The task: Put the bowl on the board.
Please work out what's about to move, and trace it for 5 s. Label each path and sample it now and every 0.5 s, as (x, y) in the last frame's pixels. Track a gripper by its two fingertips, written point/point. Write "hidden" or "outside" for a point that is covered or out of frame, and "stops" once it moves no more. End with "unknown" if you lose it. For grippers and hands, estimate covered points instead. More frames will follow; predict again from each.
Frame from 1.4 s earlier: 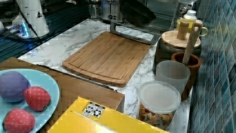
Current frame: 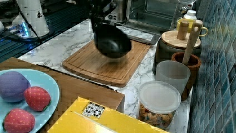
black bowl: (112, 41) (101, 48) (95, 53) (97, 56) stops
robot gripper: (95, 34)/(97, 33) (84, 39)/(86, 38) (78, 43)/(83, 42) (79, 45)/(90, 44) (80, 43)/(92, 45) (80, 41)/(92, 45) (80, 39)/(92, 44) (83, 38)/(94, 43) stops

